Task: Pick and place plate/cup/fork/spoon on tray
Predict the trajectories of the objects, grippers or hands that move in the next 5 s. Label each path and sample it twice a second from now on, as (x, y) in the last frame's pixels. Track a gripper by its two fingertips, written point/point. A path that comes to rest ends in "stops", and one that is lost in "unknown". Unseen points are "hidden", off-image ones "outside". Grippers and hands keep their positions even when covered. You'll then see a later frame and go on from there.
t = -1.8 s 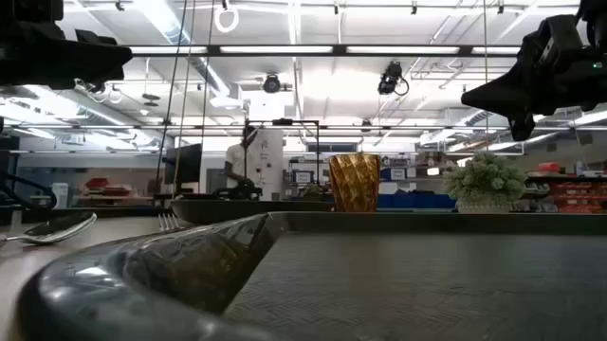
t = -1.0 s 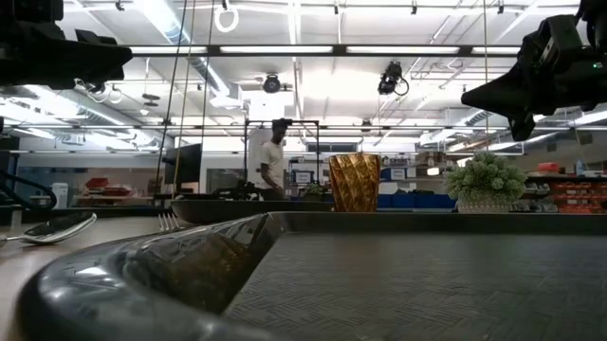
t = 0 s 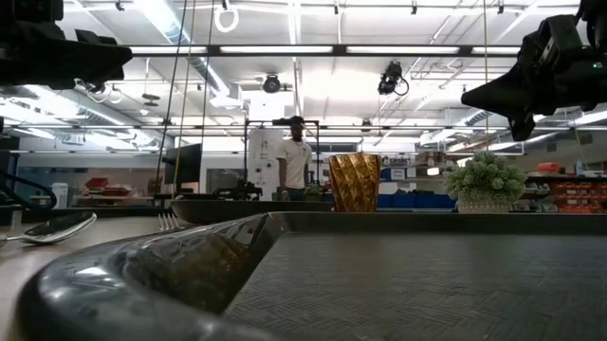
robot's left gripper: (133, 55)/(118, 54) (139, 46)/(127, 47) (139, 21)/(125, 11) (158, 47)/(156, 36) (157, 44)/(156, 35) (162, 13)/(160, 5) (193, 75)/(196, 66) (235, 96)/(241, 90) (292, 120)/(299, 116) (323, 151)/(330, 146) (326, 157)/(338, 148)
robot's right gripper: (461, 99)/(461, 100) (461, 98)/(460, 99) (483, 60)/(481, 62) (470, 66)/(469, 69) (463, 55)/(463, 56) (462, 42)/(461, 44) (436, 63)/(436, 64) (433, 80)/(433, 81) (448, 69)/(448, 69) (448, 58)/(448, 58) (446, 62)/(446, 62)

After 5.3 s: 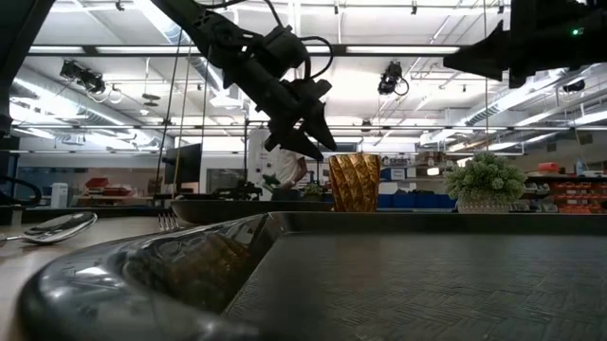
amber textured cup: (355, 185) (355, 185) (355, 185) (355, 185) (355, 185) (355, 184) (355, 184) (356, 183) (362, 174) (392, 136) (443, 139)
robot's left gripper: (324, 160)/(337, 150) (325, 132)/(338, 127) (333, 151)/(344, 145) (328, 161)/(338, 158) (331, 167)/(339, 164) (340, 163)/(342, 163) (339, 164)/(343, 162) (343, 172)/(347, 171) (349, 167)/(350, 167) (380, 121)/(381, 120) (423, 130)/(425, 128)
robot's right gripper: (443, 62)/(443, 62) (437, 63)/(437, 63) (434, 63)/(434, 63) (434, 61)/(434, 61) (434, 59)/(434, 60) (434, 58)/(434, 59) (434, 58)/(434, 58) (434, 56)/(434, 57) (437, 47)/(437, 47) (448, 58)/(449, 59) (431, 78)/(431, 78)

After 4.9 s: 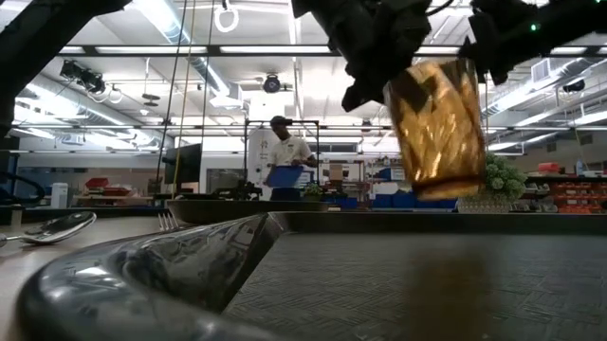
amber textured cup: (437, 129) (464, 158) (480, 157) (486, 160) (488, 161) (491, 161) (511, 162) (563, 164) (593, 167) hidden hidden
robot's left gripper: (418, 120)/(420, 119) (446, 144)/(447, 143) (452, 150)/(462, 143) (469, 129)/(483, 116) (408, 85)/(411, 73) (373, 168)/(372, 156) (454, 183)/(475, 165) (508, 191)/(542, 175) (553, 198)/(597, 183) outside outside
robot's right gripper: (429, 81)/(429, 81) (448, 80)/(448, 80) (464, 97)/(464, 97) (464, 97)/(464, 97) (460, 94)/(460, 95) (443, 83)/(444, 83) (454, 76)/(454, 76) (492, 65)/(491, 65) (511, 49)/(511, 50) stops

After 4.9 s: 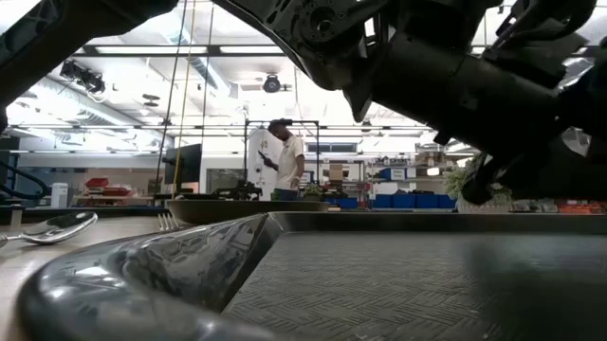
amber textured cup: hidden hidden hidden (605, 189) (604, 185) (603, 181) (602, 178) (603, 178) (601, 177) stops
robot's left gripper: outside (602, 191)/outside outside (595, 177)/outside outside outside (574, 173)/outside (561, 167)/(596, 157) (553, 166)/(585, 156) (510, 159)/(533, 159) (395, 177)/(398, 180)
robot's right gripper: (509, 52)/(508, 53) (512, 50)/(511, 50) (511, 48)/(510, 48) (510, 47)/(510, 48) (509, 48)/(508, 49) (507, 49)/(507, 49) (508, 47)/(508, 48) (505, 40)/(504, 41) (504, 41)/(503, 41) (489, 44)/(488, 45) (486, 49)/(486, 49)

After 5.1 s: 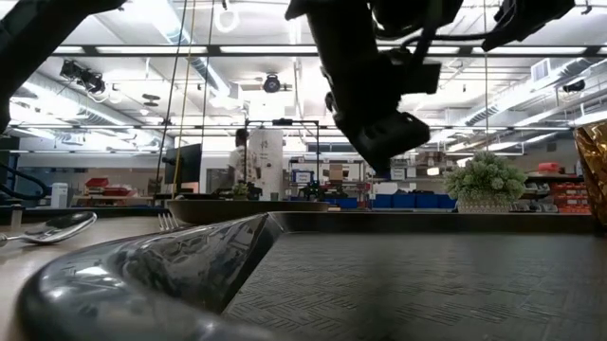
dark round plate: (248, 212) (248, 212) (248, 212) (248, 212) (248, 212) (248, 212) (248, 212) (248, 212) (248, 212) (257, 202) (302, 149)
silver fork: (173, 226) (173, 226) (173, 226) (173, 226) (173, 226) (173, 226) (173, 226) (173, 226) (170, 227) (159, 227) (159, 227)
robot's left gripper: (382, 173)/(384, 176) (312, 121)/(312, 122) (243, 95)/(243, 96) (195, 139)/(195, 140) (185, 135)/(185, 135) (185, 182)/(186, 181) (173, 203)/(189, 196) (175, 211)/(189, 206) (175, 219)/(181, 218) (197, 206)/(198, 205) (237, 150)/(238, 150)
robot's right gripper: (484, 49)/(483, 49) (462, 48)/(462, 48) (440, 18)/(440, 18) (436, 10)/(436, 10) (427, 17)/(427, 18) (403, 20)/(403, 21) (394, 41)/(394, 41) (392, 42)/(392, 42) (390, 38)/(390, 38) (391, 39)/(391, 39) (416, 30)/(416, 30)

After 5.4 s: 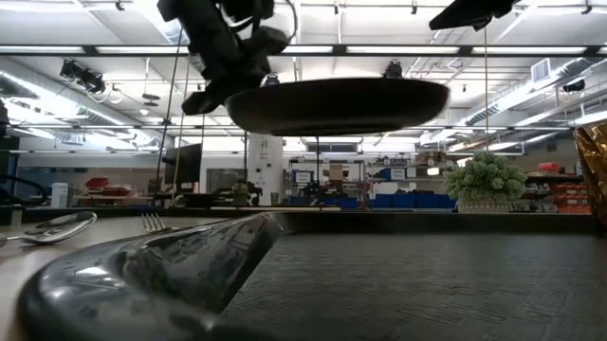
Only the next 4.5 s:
dark round plate: (338, 106) (454, 120) (534, 165) (566, 195) (583, 199) (581, 212) (583, 217) (596, 218) stops
robot's left gripper: (262, 130)/(263, 130) (337, 150)/(339, 149) (404, 170)/(407, 169) (454, 193)/(456, 192) (474, 209)/(486, 203) (445, 176)/(473, 160) (431, 196)/(454, 182) (524, 227)/(558, 218) (381, 161)/(390, 156) (240, 136)/(239, 138)
robot's right gripper: (431, 25)/(431, 26) (448, 7)/(447, 7) (451, 2)/(451, 2) outside outside outside outside outside outside/(453, 0) (451, 10)/(451, 11)

